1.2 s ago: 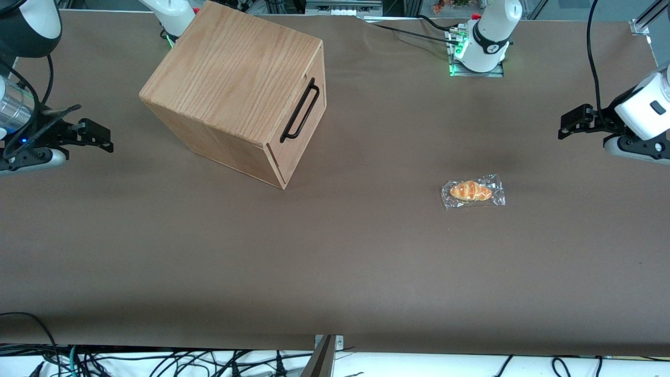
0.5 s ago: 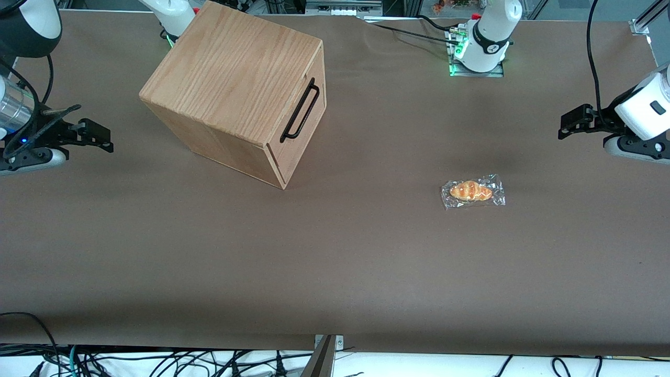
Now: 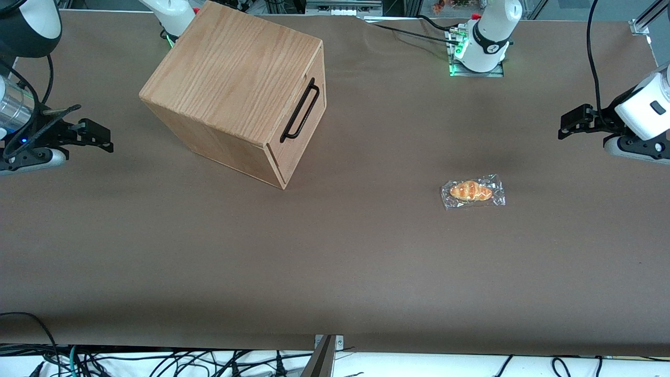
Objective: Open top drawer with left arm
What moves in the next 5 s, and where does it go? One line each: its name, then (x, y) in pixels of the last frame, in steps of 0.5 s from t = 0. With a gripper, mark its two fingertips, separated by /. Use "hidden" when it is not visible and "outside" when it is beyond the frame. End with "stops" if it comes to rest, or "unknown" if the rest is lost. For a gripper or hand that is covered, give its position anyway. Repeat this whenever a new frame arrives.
wooden top drawer with black handle: (253, 90) (253, 90) (253, 90) (253, 90) (253, 90) (253, 90) (253, 90) (253, 90) (263, 94) (276, 99) (289, 105)
gripper: (561, 135)/(604, 142) (561, 135)/(604, 142) (560, 136)/(602, 143) (523, 141)/(557, 149) (418, 133)/(445, 147) (334, 121)/(363, 137) (300, 117)/(328, 131) (296, 120)/(324, 132) (300, 126)/(328, 139) (314, 142)/(343, 153) (332, 151)/(361, 161)

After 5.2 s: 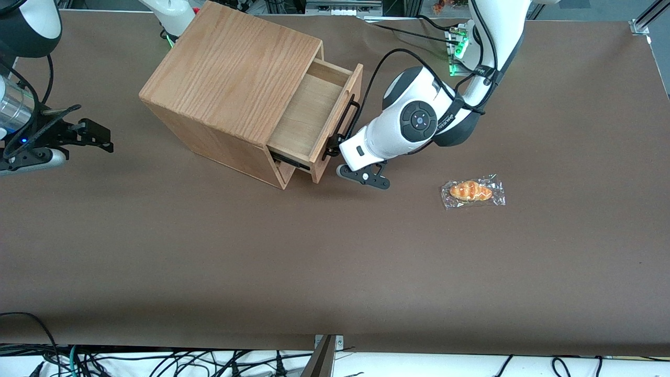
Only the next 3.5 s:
gripper: (333, 151)/(362, 161) (337, 153)/(366, 163) (338, 152)/(367, 163) (362, 165)/(393, 173) (433, 178)/(465, 183) (519, 182)/(550, 189) (560, 152)/(601, 158) (563, 134)/(608, 141)

